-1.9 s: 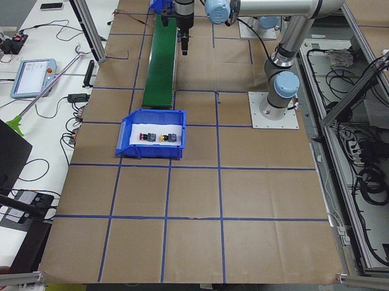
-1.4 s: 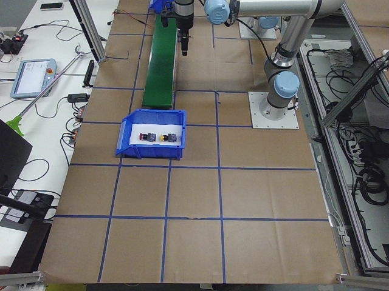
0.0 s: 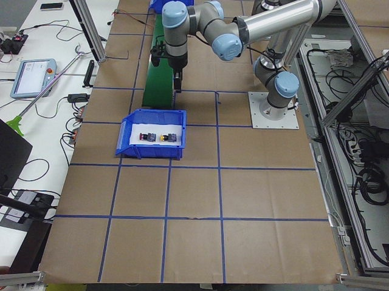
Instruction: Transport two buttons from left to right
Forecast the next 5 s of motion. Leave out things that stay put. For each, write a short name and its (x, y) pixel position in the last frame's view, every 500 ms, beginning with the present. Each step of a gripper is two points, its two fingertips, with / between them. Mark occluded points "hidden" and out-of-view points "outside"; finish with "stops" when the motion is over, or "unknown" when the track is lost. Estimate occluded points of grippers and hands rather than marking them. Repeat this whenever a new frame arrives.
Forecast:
yellow-capped push button: (168, 138) (168, 138) (168, 138) (168, 138) (168, 138) (167, 137) (166, 132) (162, 113) (158, 94) (156, 82) (157, 80)
robot's left gripper: (179, 92)/(180, 77) (171, 119)/(172, 103) (164, 134)/(165, 118) (166, 141)/(167, 127) (169, 144)/(169, 130) (168, 142)/(168, 134) (165, 139)/(166, 133) (161, 125)/(162, 118) (156, 99)/(158, 93) (158, 82)/(159, 76) (157, 83)/(158, 77)

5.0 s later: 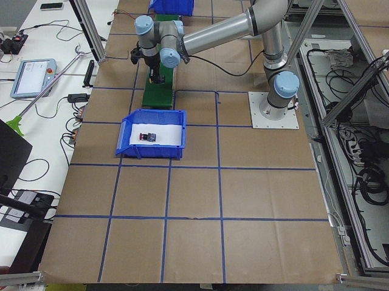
yellow-capped push button: (157, 79) (158, 81) (160, 82) (160, 80) (160, 77) (160, 76) hidden hidden (161, 67) (161, 64) (162, 61)
robot's left gripper: (157, 83)/(158, 78) (159, 86)/(160, 81) (155, 83)/(157, 71) (154, 73)/(156, 60) (149, 88)/(152, 75) (148, 113)/(150, 98) (147, 132)/(149, 116) (148, 139)/(150, 124) (148, 144)/(151, 129) (148, 143)/(149, 133) (146, 138)/(147, 131)

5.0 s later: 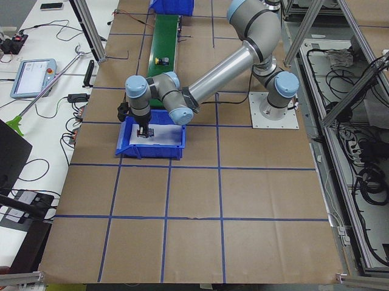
yellow-capped push button: (162, 61) (162, 59) (163, 56) (163, 54) hidden hidden hidden hidden hidden hidden (165, 35)
red-capped push button: (145, 133) (149, 114) (153, 95) (156, 79) (158, 83) (159, 87) (160, 90) (160, 88) (160, 85) (161, 82) (161, 79)
robot's left gripper: (146, 137)/(147, 131) (152, 121)/(153, 114) (153, 103)/(154, 96) (157, 83)/(158, 77) (159, 86)/(160, 80) (159, 93)/(160, 88) (160, 94)/(161, 89) (156, 92)/(158, 82) (157, 80)/(160, 68) (170, 64)/(173, 52) (182, 56)/(184, 44)
robot's right gripper: outside outside outside outside outside (184, 2)/outside (168, 12)/(168, 3) (163, 15)/(164, 6) (164, 14)/(164, 6) (166, 13)/(167, 6) (168, 16)/(169, 9)

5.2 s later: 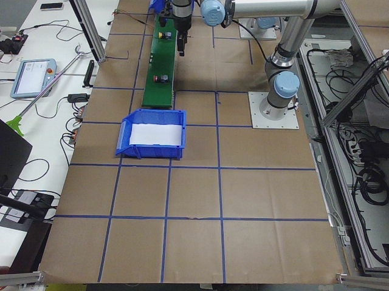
red-capped push button: (161, 78) (161, 75) (161, 73) (162, 70) (162, 67) (163, 64) (163, 61) (163, 59) (164, 56) (164, 54) (164, 51)
robot's right gripper: (168, 17)/(169, 9) (168, 21)/(170, 14) (169, 26)/(170, 19) (168, 30)/(169, 24) (170, 32)/(171, 28) (165, 13)/(166, 10) outside outside outside (183, 2)/outside (184, 4)/outside

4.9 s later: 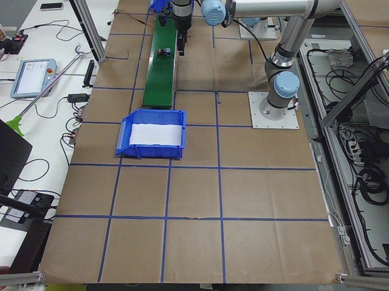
red-capped push button: (164, 52) (164, 49) (165, 46) (165, 44) (165, 42) (165, 40) (165, 38) (166, 35) (166, 33) (165, 28) (164, 22)
robot's right gripper: (184, 3)/(184, 0) outside outside outside outside (167, 7)/outside (168, 14)/(170, 5) (165, 22)/(167, 14) (168, 30)/(169, 23) (171, 35)/(172, 28) (169, 30)/(169, 27)

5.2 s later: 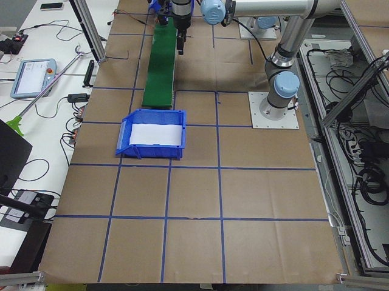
robot's right gripper: (165, 24)/(166, 21) outside outside outside outside outside (169, 1)/outside outside outside outside outside

